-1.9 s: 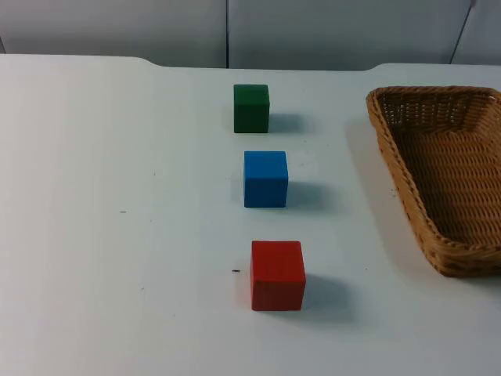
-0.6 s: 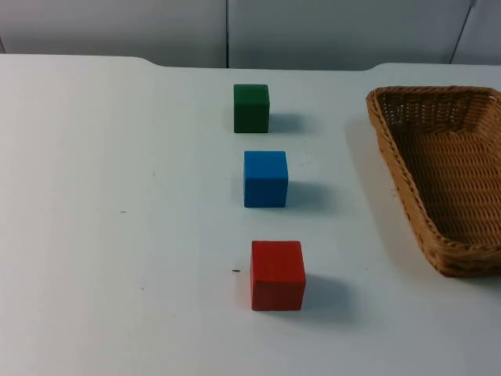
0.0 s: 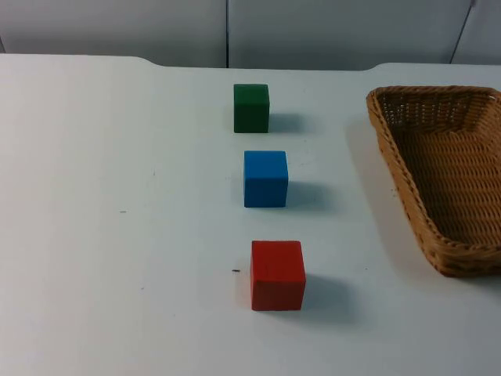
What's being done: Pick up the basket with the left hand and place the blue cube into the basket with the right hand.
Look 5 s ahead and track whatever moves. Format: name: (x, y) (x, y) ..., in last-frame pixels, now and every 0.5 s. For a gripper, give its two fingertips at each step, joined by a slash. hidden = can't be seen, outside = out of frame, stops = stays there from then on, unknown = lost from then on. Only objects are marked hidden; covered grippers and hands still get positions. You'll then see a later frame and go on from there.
brown wicker basket: (463, 179) (463, 179) (463, 179) (463, 179) (463, 179) (463, 179) (463, 179) (477, 173) (485, 139) (485, 89) (388, 84)
robot's left gripper: outside outside (277, 55)/(355, 33) (345, 111)/(424, 94) (362, 168)/(437, 156) (377, 213)/(452, 202) (391, 220)/(465, 206) (414, 232)/(443, 225) (436, 221)/(446, 218) (428, 131)/(439, 128) (280, 125)/(290, 122)

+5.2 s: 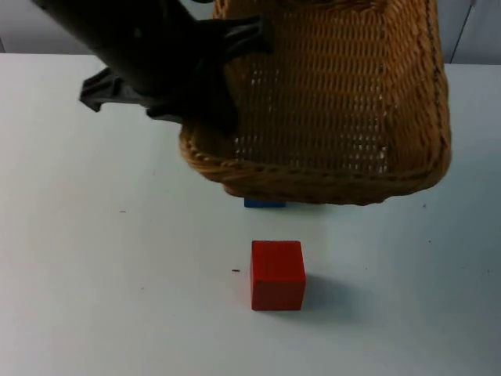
brown wicker basket: (323, 94) (150, 130) (128, 154) (106, 178) (85, 202) (80, 200) (76, 199) stops
robot's left gripper: (223, 126)/(233, 124) (52, 180)/(62, 178) outside outside outside outside stops
robot's right gripper: outside outside outside outside outside outside (279, 65)/(356, 63) (243, 134)/(313, 140) (233, 142)/(300, 147) (239, 182)/(301, 185) (246, 180)/(285, 182)

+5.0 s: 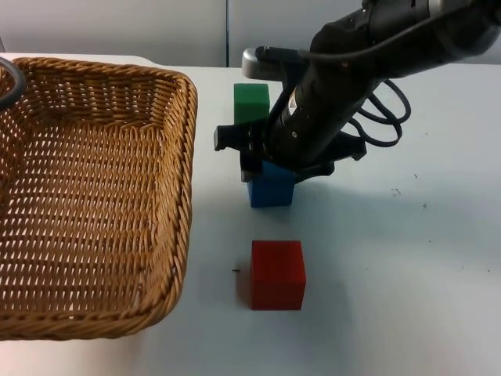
brown wicker basket: (75, 198) (75, 198) (75, 198) (75, 198) (75, 199) (75, 200) (76, 202) (78, 202) (78, 202) (78, 175) (87, 177)
blue cube: (271, 179) (275, 151) (280, 112) hidden (117, 93) (111, 148) (103, 168) (98, 169) (97, 168) (100, 143) (112, 151)
robot's left gripper: outside outside outside outside outside outside outside outside outside outside outside/(2, 218)
robot's right gripper: (246, 180)/(285, 182) (248, 176)/(284, 177) outside outside (86, 67)/(137, 46) (75, 156)/(120, 133) (74, 183)/(117, 160) (37, 139)/(117, 103) outside outside outside

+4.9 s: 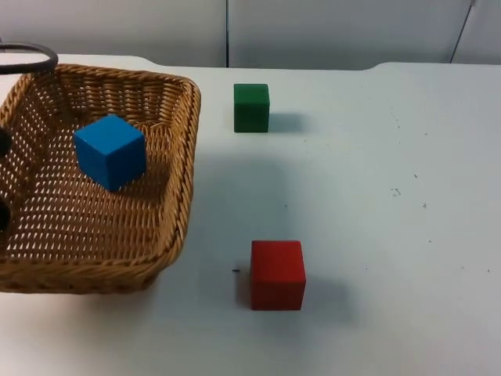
robot's left gripper: outside (6, 216)/(14, 214) (7, 226)/(15, 224) outside/(30, 222) outside/(19, 182) outside outside outside stops

